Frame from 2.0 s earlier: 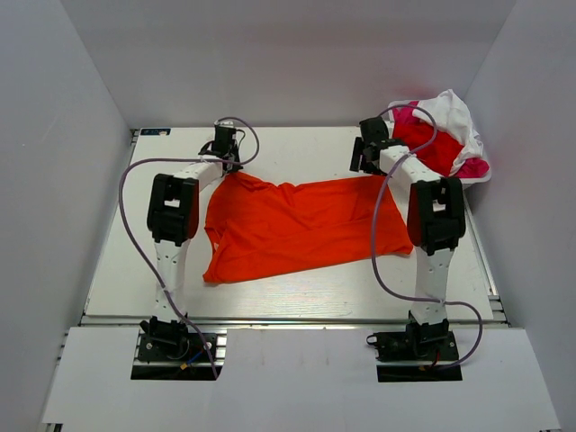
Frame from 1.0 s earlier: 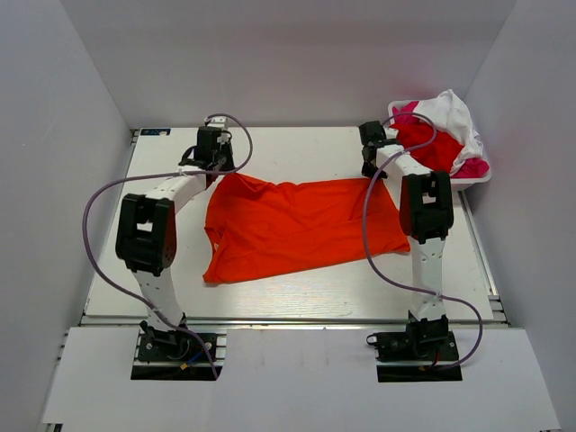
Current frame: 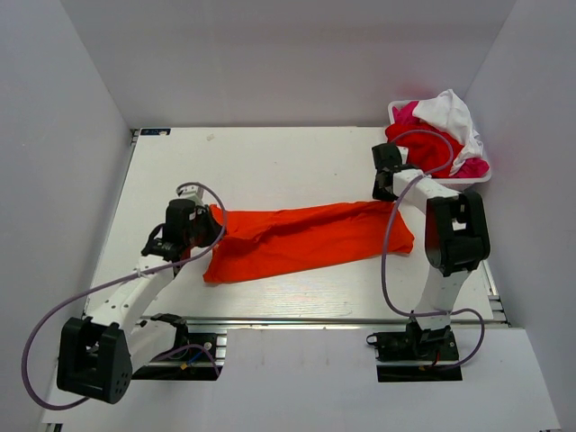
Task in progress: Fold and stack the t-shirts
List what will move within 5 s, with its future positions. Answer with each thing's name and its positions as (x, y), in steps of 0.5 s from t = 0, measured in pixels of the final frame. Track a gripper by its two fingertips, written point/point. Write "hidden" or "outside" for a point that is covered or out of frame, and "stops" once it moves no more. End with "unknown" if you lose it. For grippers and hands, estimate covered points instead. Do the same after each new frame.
orange t-shirt: (303, 240) (303, 243) (302, 244) (301, 245) (301, 245) (301, 242) (298, 227) (287, 206) (280, 208) stops
robot's left gripper: (225, 230)/(225, 230) (225, 257)/(225, 257) (215, 270)/(237, 260) (201, 246)/(226, 234) (231, 241)/(253, 232) (231, 242)/(253, 233) (234, 202)/(257, 193) (266, 145)/(285, 139) (286, 142)/(303, 137) (278, 119)/(298, 113) (226, 176)/(252, 171)
robot's right gripper: (386, 199)/(386, 199) (388, 201)/(388, 201) (385, 218)/(405, 223) (378, 204)/(406, 211) (340, 213)/(364, 216) (369, 230)/(395, 236) (360, 233)/(385, 238) (288, 262)/(307, 256) (260, 290)/(275, 277) (267, 273)/(284, 257) (303, 275)/(320, 252)

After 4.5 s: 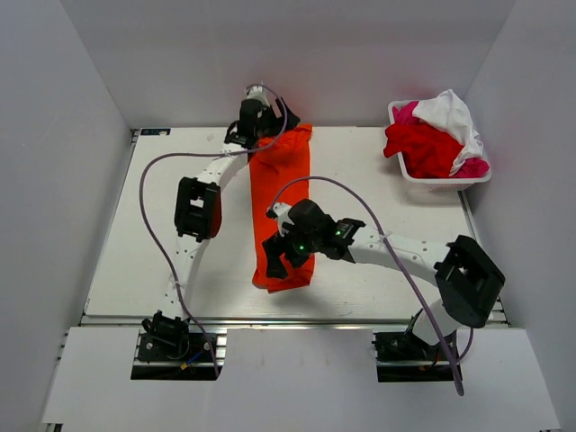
orange t-shirt: (280, 208) (280, 208) (280, 208) (280, 208) (280, 208) (282, 194) (281, 183) (281, 178) stops
robot's left gripper: (279, 125)/(299, 119) (227, 163)/(254, 159) (238, 273)/(253, 270) (254, 282)/(262, 281) (264, 282)/(264, 282) (274, 244)/(274, 244) (260, 209)/(260, 209) (253, 192)/(253, 192) (258, 177)/(258, 177) (247, 180)/(258, 177) (232, 184)/(257, 177)
robot's right gripper: (266, 275)/(284, 259) (303, 275)/(320, 253) (303, 275)/(316, 259) (308, 278)/(315, 270) (309, 276)/(309, 276) (307, 248)/(307, 248) (307, 205)/(307, 205) (299, 182)/(299, 182) (300, 175)/(300, 175) (296, 177)/(303, 175) (294, 181)/(316, 173)

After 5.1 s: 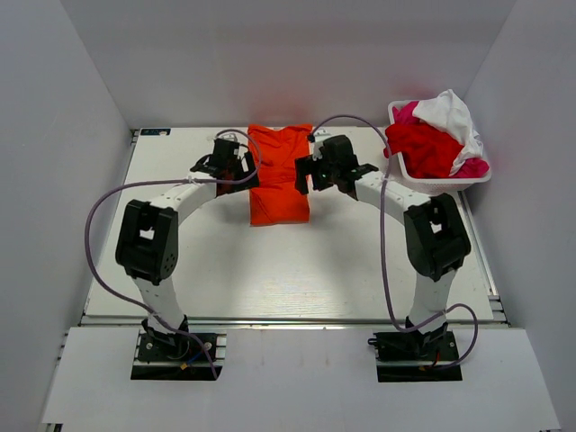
orange t-shirt: (280, 175) (280, 175) (280, 175) (278, 179) (277, 197) (281, 215) (281, 219) (282, 218) (282, 215) stops
robot's left gripper: (231, 189)/(257, 183) (240, 215)/(264, 214) (252, 222)/(261, 222) (260, 226)/(260, 226) (257, 239)/(257, 239) (248, 221)/(248, 221) (245, 195)/(245, 195) (252, 190)/(252, 190) (255, 189)/(255, 189) (244, 187)/(263, 184) (237, 185)/(263, 181)
robot's right gripper: (296, 186)/(318, 178) (299, 214)/(320, 209) (299, 217)/(312, 215) (304, 219)/(304, 219) (311, 239)/(311, 239) (309, 222)/(309, 222) (302, 200)/(302, 200) (309, 198)/(309, 198) (313, 196)/(313, 196) (302, 189)/(324, 193) (299, 182)/(319, 182)

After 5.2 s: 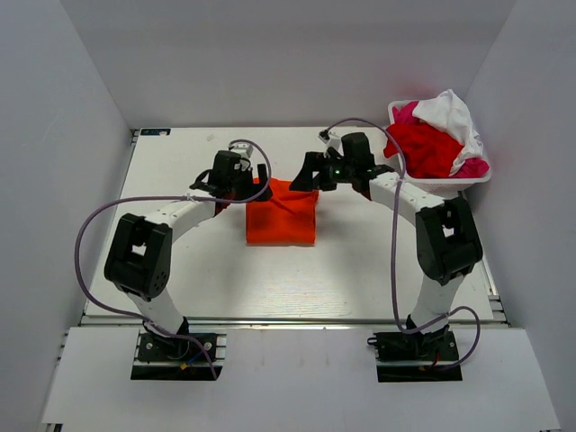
orange t-shirt: (281, 212) (283, 210) (284, 210) (284, 210) (284, 210) (281, 207) (253, 193) (217, 161) (182, 155) (165, 154) (165, 154)
robot's left gripper: (248, 194)/(272, 193) (268, 196)/(288, 199) (266, 191)/(287, 195) (247, 155)/(274, 157) (239, 205)/(265, 204) (256, 206)/(257, 206) (232, 184)/(232, 184) (191, 148)/(191, 148) (153, 145)/(153, 145) (129, 139)/(154, 141) (143, 145)/(170, 142)
robot's right gripper: (290, 187)/(306, 186) (288, 188)/(304, 192) (294, 177)/(309, 183) (311, 156)/(331, 156) (336, 196)/(360, 197) (345, 209)/(370, 211) (348, 209)/(374, 210) (351, 205)/(378, 207) (350, 197)/(377, 198) stops

